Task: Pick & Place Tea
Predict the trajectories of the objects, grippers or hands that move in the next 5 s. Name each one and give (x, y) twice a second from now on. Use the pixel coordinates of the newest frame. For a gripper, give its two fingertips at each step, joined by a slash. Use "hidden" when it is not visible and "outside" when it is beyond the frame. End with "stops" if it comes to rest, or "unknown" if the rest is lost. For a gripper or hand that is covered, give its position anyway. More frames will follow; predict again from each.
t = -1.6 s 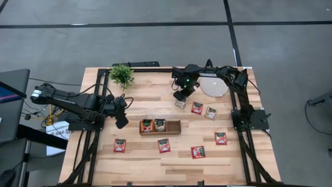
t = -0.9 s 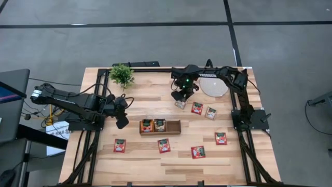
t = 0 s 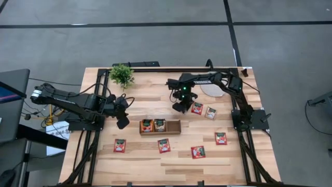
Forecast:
robot's left gripper: (126, 110)/(128, 114) (127, 110)/(129, 114) (127, 110)/(129, 115) (127, 111)/(129, 115) (127, 111)/(129, 115) (127, 111)/(129, 115) (128, 111)/(130, 115) (129, 111)/(131, 115) (132, 112)/(134, 116) (132, 114)/(135, 117) (149, 117)/(151, 120)
robot's right gripper: (183, 114)/(186, 111) (183, 107)/(187, 104) (182, 105)/(187, 102) (184, 106)/(188, 104) (185, 106)/(188, 104) (186, 106)/(187, 105) (182, 103)/(182, 103) (184, 100)/(184, 100) (178, 100)/(178, 100) (174, 110)/(174, 110) (171, 119)/(171, 119)

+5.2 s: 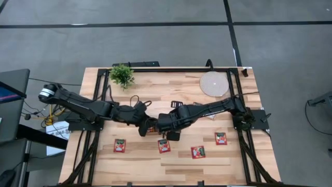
robot's left gripper: (157, 121)/(158, 124) (157, 123)/(158, 127) (154, 126)/(155, 130) (159, 120)/(160, 123) (165, 123)/(166, 125) (166, 121)/(166, 124) (166, 118)/(167, 121) (166, 118)/(167, 120) (167, 119)/(167, 119) (165, 120)/(165, 120) (163, 117)/(164, 120)

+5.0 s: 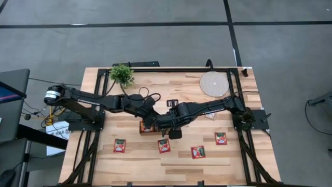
robot's left gripper: (163, 117)/(164, 120) (165, 117)/(166, 120) (166, 117)/(167, 120) (166, 114)/(167, 117) (166, 116)/(167, 118) (166, 116)/(168, 118) (167, 116)/(168, 119) (162, 126)/(163, 129) (151, 142)/(152, 145) (144, 150)/(145, 153) (123, 147)/(125, 150)
robot's right gripper: (170, 119)/(170, 119) (169, 118)/(169, 118) (170, 118)/(170, 118) (171, 120)/(171, 120) (171, 120)/(171, 120) (169, 118)/(169, 118) (169, 117)/(169, 117) (174, 121)/(174, 121) (178, 135)/(178, 135) (179, 147)/(179, 147) (166, 157)/(166, 157)

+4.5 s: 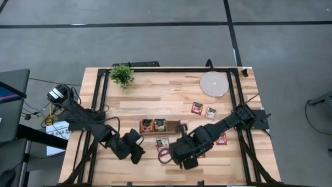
red tea bag: (163, 149) hidden hidden hidden hidden (163, 149) (163, 149) (163, 149) (164, 153) (167, 156) hidden
robot's left gripper: (144, 150)/(145, 153) (123, 147)/(125, 150) (112, 141)/(113, 144) (110, 139)/(111, 143) stops
robot's right gripper: (179, 147)/(179, 147) (166, 157)/(166, 157) (159, 154)/(159, 151) (162, 150)/(164, 146) (163, 151)/(165, 148) (159, 149)/(162, 146) (159, 145)/(162, 142) (161, 146)/(164, 144) (162, 151)/(166, 149) (165, 153)/(168, 151) (172, 151)/(176, 149)

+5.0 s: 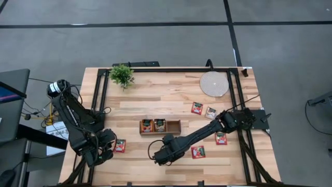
beige tea bag: hidden hidden hidden hidden hidden hidden hidden (157, 126) (156, 123) (156, 121) (156, 117)
robot's left gripper: (112, 138)/(113, 141) (112, 138)/(114, 142) (112, 138)/(114, 142) (112, 138)/(114, 142) (112, 138)/(114, 142) (112, 138)/(114, 142) (117, 141)/(118, 145) (136, 135)/(137, 139) (142, 130)/(144, 133) (146, 122)/(149, 124) (148, 118)/(151, 120)
robot's right gripper: (172, 151)/(176, 149) (168, 146)/(172, 144) (169, 148)/(172, 146) (171, 154)/(174, 152) (172, 152)/(173, 152) (172, 149)/(172, 149) (167, 141)/(167, 141) (164, 127)/(164, 127) (161, 119)/(161, 119) (161, 118)/(161, 118) (161, 114)/(161, 114)

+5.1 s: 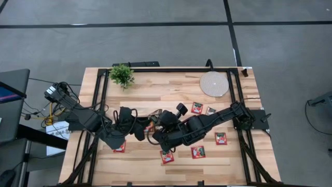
beige tea bag: (156, 116) (155, 116) (154, 116) (153, 115) (153, 120) (153, 123) hidden (157, 142) (160, 140) (161, 137) (160, 136)
robot's left gripper: (149, 117)/(152, 119) (149, 115)/(152, 117) (150, 113)/(153, 114) (152, 113)/(152, 113) (150, 115)/(150, 115) (150, 122)/(150, 122) (155, 127)/(155, 127) (157, 140)/(157, 140) (160, 138)/(160, 138) (162, 135)/(162, 135) (162, 133)/(162, 133)
robot's right gripper: (161, 114)/(161, 114) (160, 112)/(160, 112) (159, 112)/(159, 112) (157, 113)/(157, 113) (172, 115)/(174, 113) (187, 119)/(188, 117) (181, 130)/(182, 128) (176, 131)/(177, 129) (173, 137)/(175, 135) (171, 136)/(173, 130) (170, 137)/(174, 129)

